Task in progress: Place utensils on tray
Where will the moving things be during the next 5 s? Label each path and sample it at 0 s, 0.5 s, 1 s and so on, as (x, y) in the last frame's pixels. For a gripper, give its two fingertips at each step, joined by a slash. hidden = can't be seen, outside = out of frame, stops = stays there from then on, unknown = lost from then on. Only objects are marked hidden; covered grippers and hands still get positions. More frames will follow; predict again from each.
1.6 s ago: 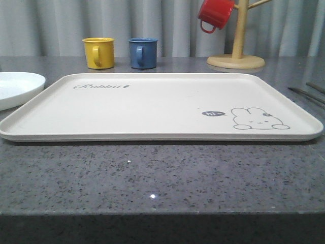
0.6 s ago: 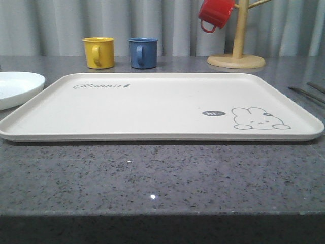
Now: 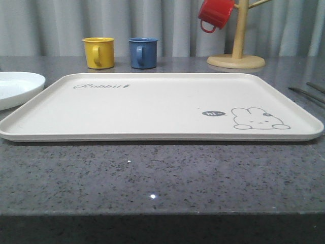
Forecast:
white plate: (13, 90) (13, 90) (13, 90) (13, 90) (12, 90) (9, 89) (7, 89) (29, 65) (80, 71) (112, 103) (115, 104)
robot's left gripper: outside outside outside outside outside outside outside outside (49, 49)/(49, 49) (77, 88)/(78, 88) (75, 88)/(87, 86)

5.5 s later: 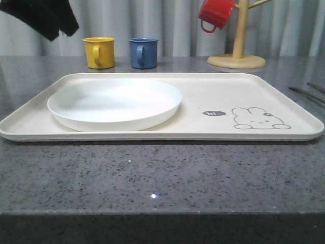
robot's left gripper: (64, 24)/(78, 22) outside outside outside outside stops
robot's right gripper: outside outside outside outside outside outside outside outside outside outside (318, 94)/outside

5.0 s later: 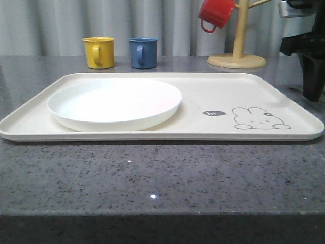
metal fork: (312, 97) (312, 97) (311, 96) (309, 83) (237, 78) (207, 104) (204, 107) stops
robot's right gripper: (318, 94)/outside (317, 103)/outside outside outside (227, 69)/(232, 69) (202, 93)/(207, 94) (197, 95)/(210, 96) (268, 29)/(284, 26) outside outside outside

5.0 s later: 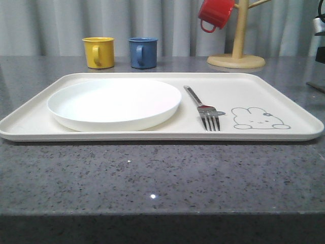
pair of metal chopsticks: (318, 88) (310, 88) (230, 86) (226, 102) (225, 105) stops
metal spoon: hidden hidden hidden hidden hidden hidden hidden hidden (282, 67) (273, 88) (266, 104)
robot's right gripper: outside outside (236, 85)/(246, 87) (226, 100)/(242, 104) (289, 40)/(313, 39) outside outside outside outside (253, 81)/(257, 82) (255, 87)/(271, 89)

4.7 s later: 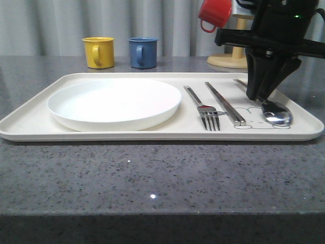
robot's right gripper: (253, 92)/(262, 94) (248, 51)/(263, 51) outside outside outside outside outside outside outside stops

